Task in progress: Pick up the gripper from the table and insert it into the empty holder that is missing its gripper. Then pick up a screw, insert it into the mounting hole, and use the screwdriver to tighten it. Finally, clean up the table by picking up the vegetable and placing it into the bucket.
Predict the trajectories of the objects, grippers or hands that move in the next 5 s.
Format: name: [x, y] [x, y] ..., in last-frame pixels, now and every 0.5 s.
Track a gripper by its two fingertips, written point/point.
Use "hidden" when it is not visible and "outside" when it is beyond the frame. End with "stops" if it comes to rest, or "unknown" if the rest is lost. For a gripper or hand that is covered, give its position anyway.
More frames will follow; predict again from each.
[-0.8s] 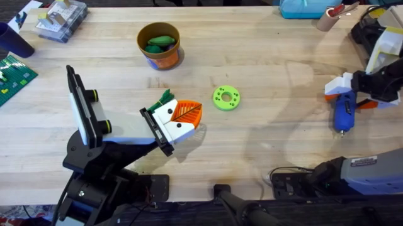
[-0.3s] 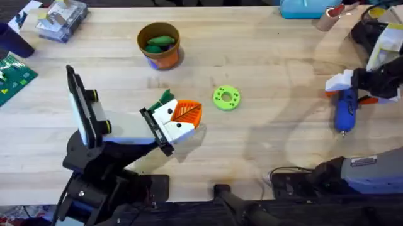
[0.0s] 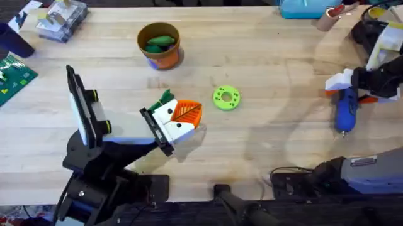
blue electric screwdriver: [346, 105] [345, 104] [365, 81] [372, 48] [309, 34] [229, 35] [166, 38] [162, 43] [159, 48] [157, 48] [156, 46]
robot's right gripper: [329, 93]/[357, 100] [340, 97]/[347, 99] [345, 88]/[345, 88] [397, 13]/[397, 13] [315, 5]/[315, 5] [203, 15]/[203, 15] [150, 16]/[150, 16] [145, 37]/[145, 37] [145, 38]/[145, 38] [142, 42]/[142, 42] [140, 34]/[140, 34]

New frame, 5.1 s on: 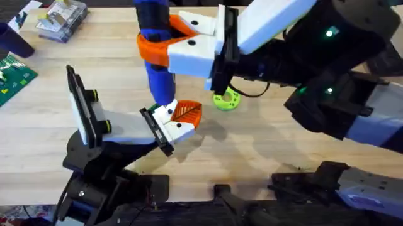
blue electric screwdriver: [157, 46] [161, 43] [162, 49] [162, 50] [162, 50] [159, 51] [162, 51] [164, 51] [168, 46] [212, 33] [252, 57]
robot's right gripper: [141, 34]/[141, 34] [145, 30]/[145, 30] [147, 36]/[147, 36] [147, 36]/[147, 36] [147, 38]/[147, 38] [144, 39]/[144, 39] [149, 39]/[149, 39] [150, 40]/[150, 40] [151, 33]/[151, 33] [204, 16]/[204, 16] [255, 36]/[255, 36]

